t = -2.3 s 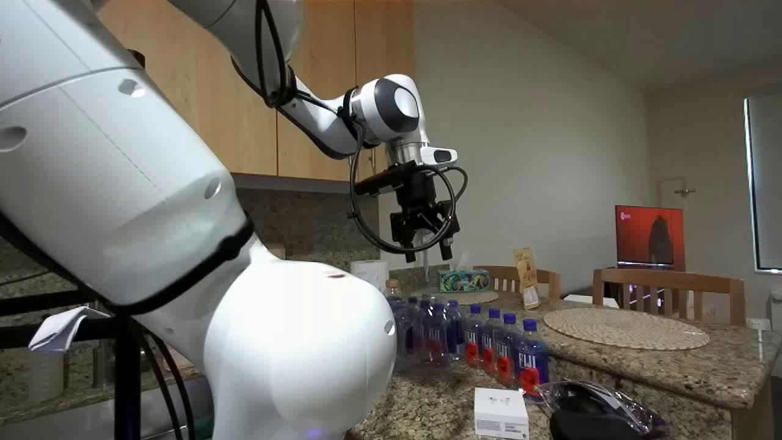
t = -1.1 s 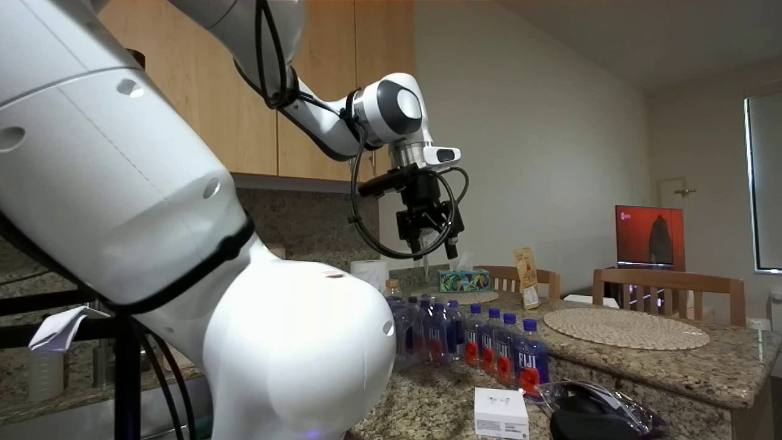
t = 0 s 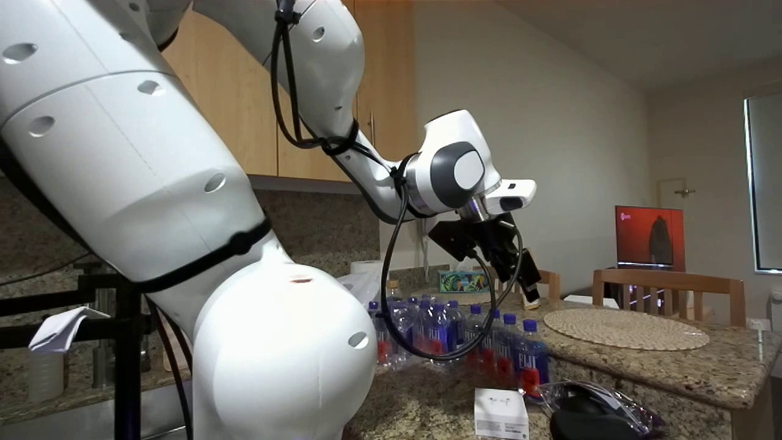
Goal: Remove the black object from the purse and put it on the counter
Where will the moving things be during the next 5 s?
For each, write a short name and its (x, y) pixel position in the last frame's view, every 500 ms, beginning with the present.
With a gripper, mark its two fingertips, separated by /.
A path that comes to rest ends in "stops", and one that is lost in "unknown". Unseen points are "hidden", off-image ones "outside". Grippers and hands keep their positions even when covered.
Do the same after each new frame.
gripper: (533, 298)/(507, 281) (530, 298)/(505, 280) (539, 309)/(523, 285) (540, 366)/(541, 332) (541, 369)/(548, 334) (539, 376)/(546, 340) (537, 412)/(546, 374) (545, 415)/(556, 379) (542, 395)/(548, 373) (539, 381)/(540, 377) (570, 377)/(571, 373)

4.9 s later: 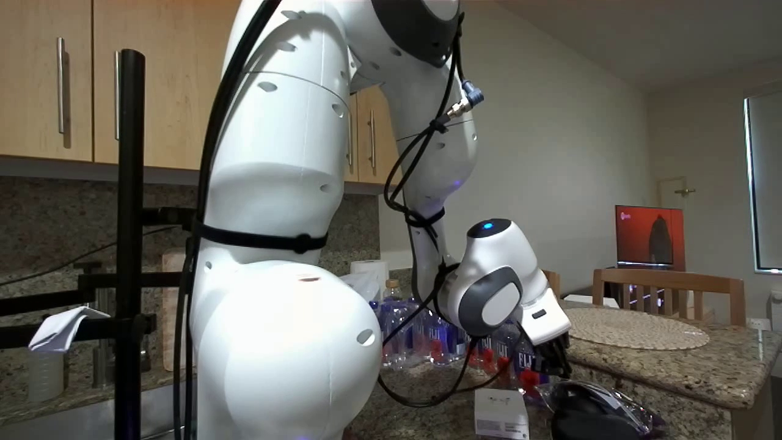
gripper: (564, 375)/(565, 371) (579, 400)/(580, 396) (578, 410)/(579, 406) (589, 408)/(590, 404) (582, 374)/(583, 371) (565, 381)/(566, 378) (561, 392)/(561, 389) (567, 402)/(569, 396) (564, 412)/(573, 388) (567, 411)/(572, 395) (570, 406)/(571, 403)

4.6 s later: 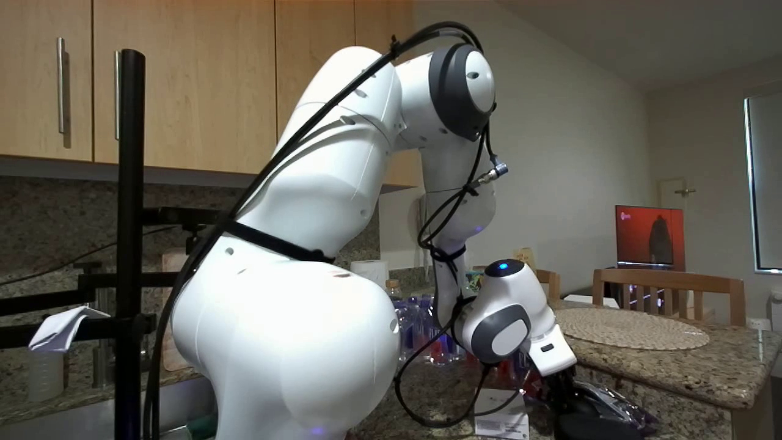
gripper: (568, 410)/(572, 397) (570, 406)/(571, 403) (541, 392)/(542, 388) (527, 372)/(527, 369) (545, 387)/(547, 380) (559, 412)/(566, 388) (562, 407)/(571, 376) (552, 411)/(561, 380) (556, 424)/(567, 392) (570, 420)/(575, 399) (572, 414)/(573, 408)

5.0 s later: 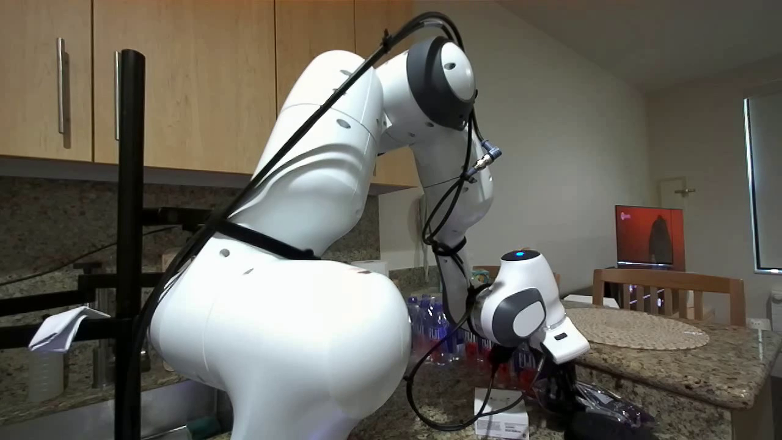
black rubber air blower: (572, 398) (572, 398) (572, 397) (572, 397) (571, 397) (570, 398) (568, 400) (558, 401) (544, 403) (544, 403) (550, 388)
clear plastic purse: (593, 407) (593, 407) (591, 404) (590, 399) (591, 399) (591, 400) (591, 402) (584, 402) (573, 402) stops
Fiji water bottle: (532, 363) (532, 363) (532, 363) (532, 363) (532, 363) (531, 362) (529, 362) (522, 361) (510, 359) stops
gripper: (572, 414)/(573, 408) (570, 415)/(572, 406) (564, 417)/(570, 392) (552, 410)/(560, 380) (562, 417)/(567, 387) (569, 417)/(573, 385) (567, 410)/(569, 393) (556, 401)/(557, 397) (535, 403)/(536, 400) (542, 406)/(543, 403) (552, 393)/(553, 389)

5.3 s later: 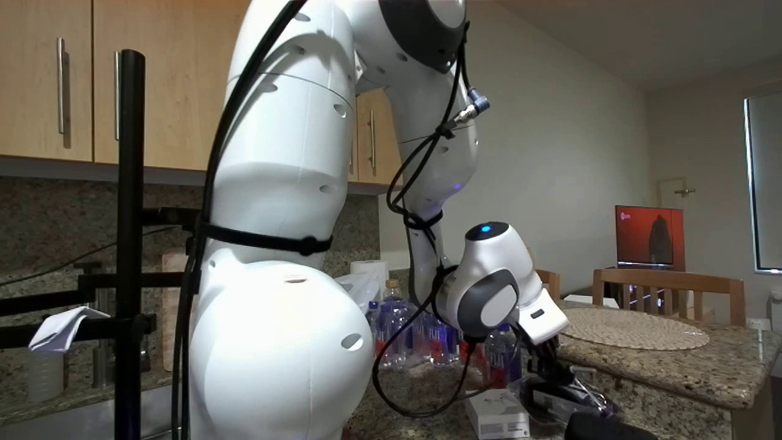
black rubber air blower: (555, 375) (547, 366) (540, 356) (536, 350) (578, 326) (653, 298) (701, 342) hidden hidden hidden hidden
gripper: (555, 374)/(556, 371) (570, 316)/(570, 313) (555, 341)/(555, 337) (527, 353)/(527, 350) (578, 353)/(576, 348) (638, 266)/(625, 247) (622, 275)/(603, 251) (581, 302)/(565, 278) (538, 342)/(524, 316) (521, 359)/(509, 331) (500, 379)/(494, 349)

